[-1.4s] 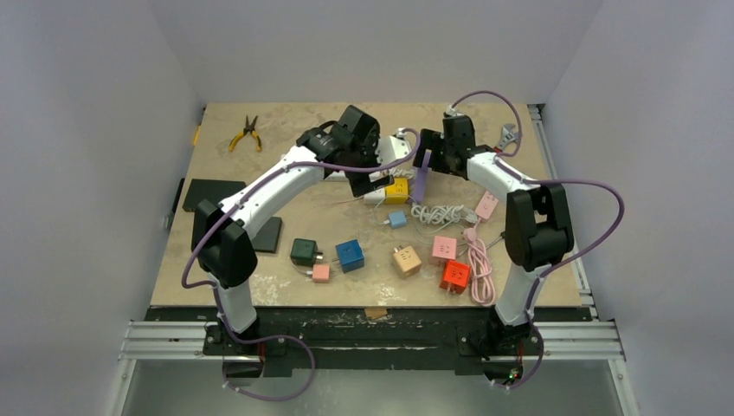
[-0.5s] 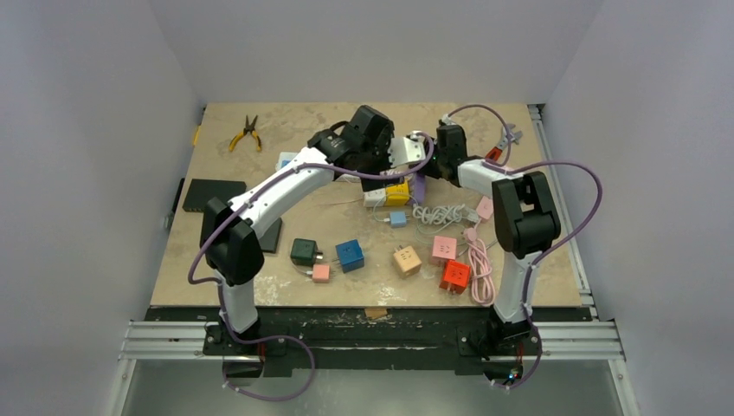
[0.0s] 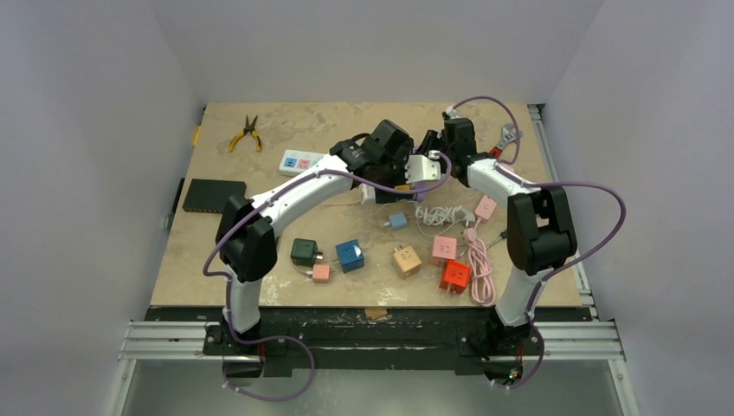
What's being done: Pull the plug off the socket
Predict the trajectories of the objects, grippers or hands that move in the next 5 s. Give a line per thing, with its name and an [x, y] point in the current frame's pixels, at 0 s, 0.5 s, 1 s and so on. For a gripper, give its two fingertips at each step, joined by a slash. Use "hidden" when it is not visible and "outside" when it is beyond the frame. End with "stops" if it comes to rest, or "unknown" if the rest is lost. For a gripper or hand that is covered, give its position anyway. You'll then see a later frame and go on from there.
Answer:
yellow cube socket: [396, 191] hidden hidden hidden hidden hidden hidden hidden [359, 217] [357, 225] [357, 228]
white cube plug: [372, 193] [370, 192] [369, 191] [368, 190] [365, 189] [362, 187] [346, 193] [329, 203] [330, 213] [333, 228] [333, 232]
robot's left gripper: [393, 160]/[395, 196] [394, 164]/[393, 200] [396, 173]/[393, 209] [397, 173]/[396, 195] [391, 177]/[389, 206] [389, 175]/[387, 197] [376, 181]/[372, 203] [347, 195]/[345, 216] [352, 206]/[351, 226] [361, 191]/[362, 223] [383, 154]/[385, 189]

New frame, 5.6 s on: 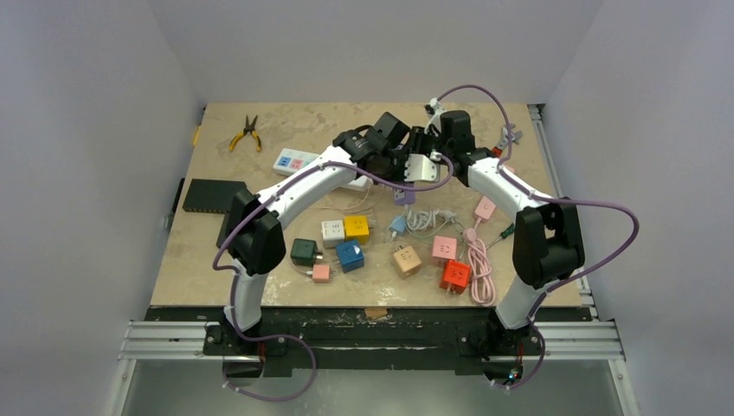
purple power strip: [406, 180] [412, 180] [418, 179] [425, 172] [430, 159] stops
white power strip: [322, 170] [313, 166] [303, 162] [296, 156] [295, 151] [295, 157] stops
bundled white cord: [431, 219] [437, 218] [443, 216] [447, 211] [446, 205] stops
robot's left gripper: [394, 172]/[393, 179] [389, 169]/[389, 177] [365, 162]/[365, 171] [368, 134]/[369, 142] [363, 131]/[364, 142] [367, 122]/[367, 147] [329, 123]/[345, 160] [291, 175]/[315, 202] [291, 191]/[314, 218] [289, 193]/[310, 222] [286, 191]/[307, 220]
robot's right gripper: [393, 161]/[400, 162] [394, 160]/[401, 161] [412, 162]/[419, 163] [420, 153]/[428, 155] [419, 150]/[443, 156] [423, 130]/[452, 139] [384, 163]/[414, 162] [366, 198]/[391, 195] [362, 230]/[386, 211] [358, 245]/[375, 218] [348, 242]/[358, 211]

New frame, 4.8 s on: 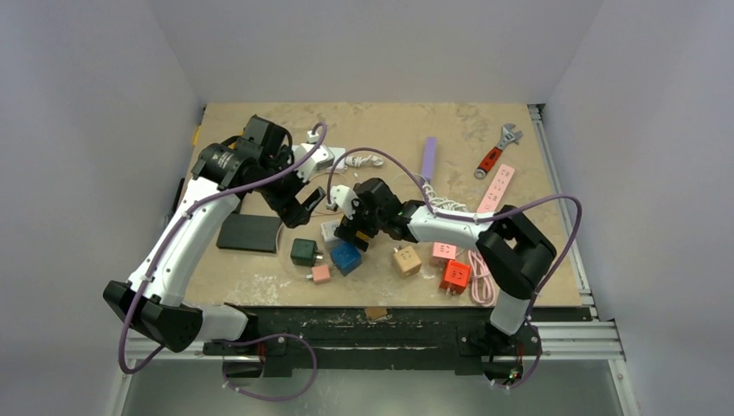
yellow cube socket: [354, 231] [345, 228] [352, 226] [359, 205] [353, 214] [354, 208] [352, 210] [353, 220] [355, 222] [361, 222] [367, 224]
white cube plug: [331, 233] [322, 228] [333, 222] [342, 199] [329, 211] [330, 206] [329, 208] [335, 214] [339, 213] [345, 211] [346, 206]
robot's left gripper: [287, 191]/[308, 221] [284, 190]/[305, 220] [286, 190]/[305, 221] [301, 192]/[306, 235] [322, 197]/[321, 236] [327, 194]/[326, 231] [333, 195]/[332, 215] [336, 204]/[332, 225] [338, 203]/[333, 224] [347, 200]/[340, 219] [353, 195]/[345, 213]
robot's right gripper: [351, 239]/[363, 209] [345, 238]/[351, 217] [352, 240]/[359, 220] [360, 214]/[371, 194] [351, 224]/[361, 206] [351, 216]/[360, 201] [348, 219]/[355, 204] [338, 227]/[346, 213] [337, 227]/[344, 214] [347, 226]/[355, 214] [354, 223]/[363, 212]

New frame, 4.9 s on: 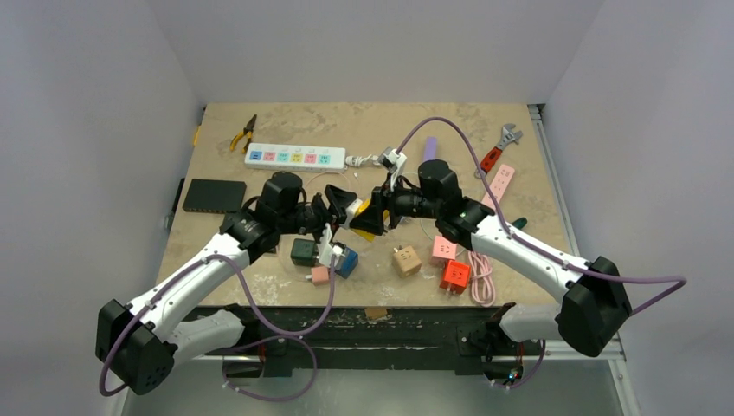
yellow cube socket: [366, 222] [378, 239] [379, 227] [381, 221] stops
white cube plug: [350, 208] [318, 190] hidden hidden [334, 233] stops
robot's left gripper: [352, 195]/[345, 214] [322, 181]/[313, 198] [313, 175]/[307, 196] [313, 181]/[316, 200] [316, 198]/[326, 225] [315, 187]/[329, 211] [317, 167]/[335, 188] [305, 151]/[328, 170] [253, 175]/[282, 182] [251, 190]/[281, 195] [257, 189]/[287, 198]
robot's right gripper: [353, 223]/[362, 212] [363, 239]/[374, 229] [367, 231]/[382, 224] [367, 218]/[384, 213] [363, 214]/[391, 208] [372, 194]/[403, 189] [417, 169]/[450, 172] [486, 162]/[517, 176] [486, 177]/[518, 189] [481, 185]/[513, 196] [475, 185]/[508, 194]

